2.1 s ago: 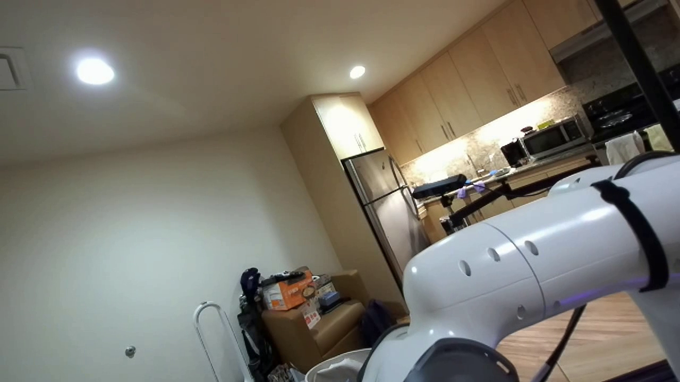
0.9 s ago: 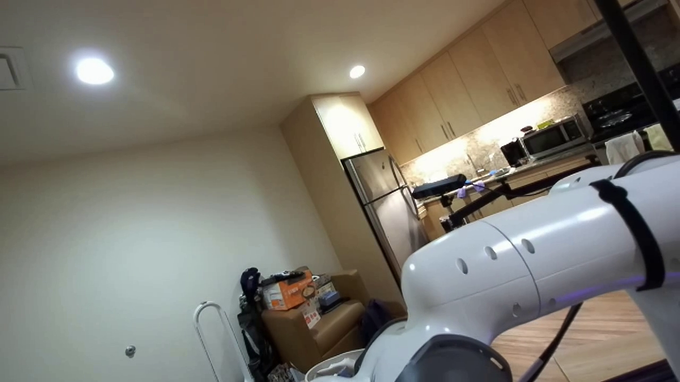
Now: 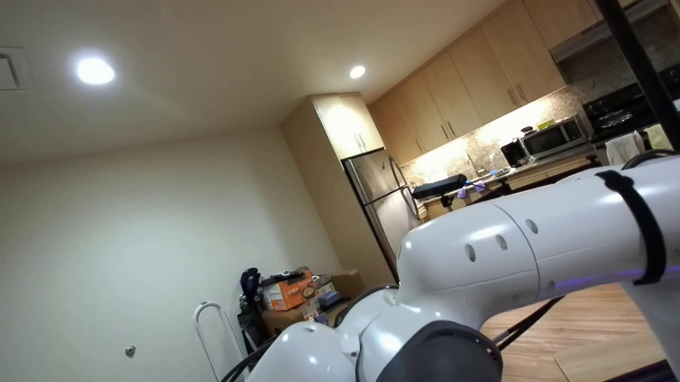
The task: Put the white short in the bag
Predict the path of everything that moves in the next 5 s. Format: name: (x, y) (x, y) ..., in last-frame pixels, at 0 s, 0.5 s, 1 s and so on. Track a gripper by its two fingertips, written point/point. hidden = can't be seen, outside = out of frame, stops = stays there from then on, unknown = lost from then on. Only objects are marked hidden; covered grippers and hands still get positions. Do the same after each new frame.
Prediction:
white shorts: hidden hidden hidden hidden hidden hidden hidden (193, 374) (269, 334) (321, 312) (337, 305)
gripper: outside outside outside outside outside outside outside outside (266, 281)/(267, 283) (294, 261)/(295, 263) (315, 252)/(314, 254)

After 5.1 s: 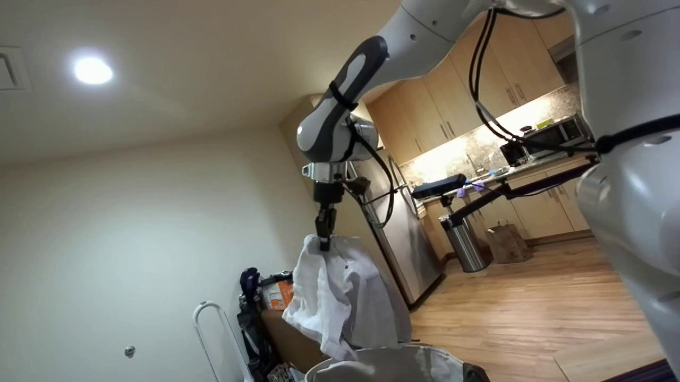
white shorts: (344, 300) (372, 312) (382, 323) (391, 334) (401, 345) (414, 356) (414, 365) (413, 369) (413, 373) (408, 376) (404, 377)
gripper: (327, 248)/(325, 250) (357, 255)/(356, 257) (373, 267)/(371, 270) (381, 286)/(379, 287) (395, 304)/(392, 306) (404, 315)/(402, 316) (411, 334)/(408, 336) (437, 358)/(432, 361) (421, 351)/(407, 357) (396, 329)/(377, 335) (387, 381)/outside

